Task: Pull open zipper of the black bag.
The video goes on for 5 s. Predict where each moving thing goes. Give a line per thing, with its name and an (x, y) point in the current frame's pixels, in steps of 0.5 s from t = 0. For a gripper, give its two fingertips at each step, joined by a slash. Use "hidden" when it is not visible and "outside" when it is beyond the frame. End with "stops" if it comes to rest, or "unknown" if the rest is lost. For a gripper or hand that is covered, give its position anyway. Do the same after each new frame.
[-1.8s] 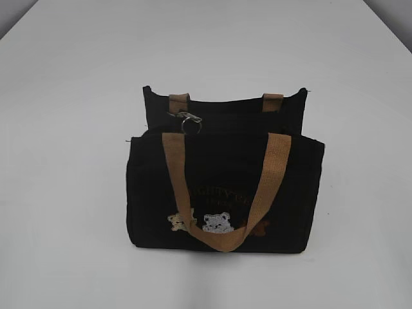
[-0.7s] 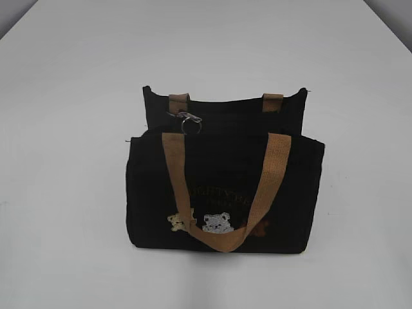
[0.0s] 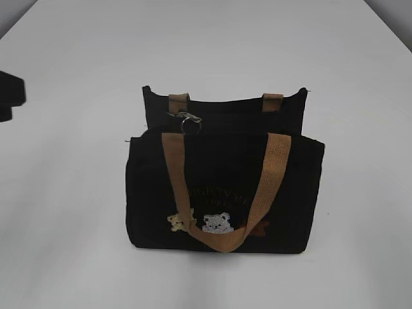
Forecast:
metal zipper pull with ring: (191, 123) (191, 123) (191, 123) (190, 125) (189, 126) (187, 127) (187, 128) (189, 127) (191, 126) (213, 126) (207, 127)
robot's left gripper: (11, 107)/(25, 95) (127, 112)/(146, 98) (161, 113)/(178, 102) (170, 110)/(171, 109) (167, 107)/(168, 107) stops
robot's right gripper: outside outside (321, 139)/(348, 111) (220, 107)/(240, 81) (192, 110)/(208, 90) (183, 123)/(194, 104) (184, 125)/(194, 108) (195, 135)/(201, 121) (201, 127)/(201, 127) (234, 120)/(234, 120) (235, 118)/(235, 117)

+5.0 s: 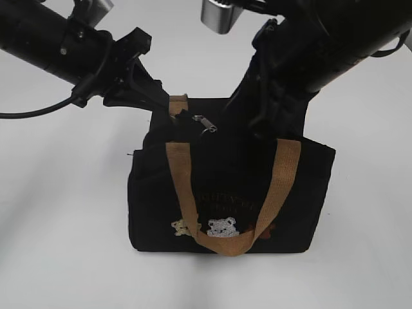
black tote bag with brown handles: (229, 177) (229, 177) (229, 176) (234, 174) (238, 173) (236, 174) stops
metal zipper pull with ring: (206, 127) (206, 127) (208, 120) (224, 114) (269, 106) (317, 96) hidden hidden hidden hidden hidden
robot's left gripper: (170, 107)/(171, 106) (170, 107)/(171, 107) (170, 108)/(171, 107) (172, 106)/(173, 105) (177, 106)/(178, 105) (165, 110)/(165, 110) (162, 112)/(164, 111) (72, 92)/(94, 93) outside outside outside
robot's right gripper: (228, 119)/(229, 115) (200, 134)/(207, 115) (205, 136)/(209, 124) (231, 117)/(232, 115) (272, 120)/(273, 118) (335, 104)/(336, 103) (343, 109)/(351, 105) (385, 143)/outside outside outside outside

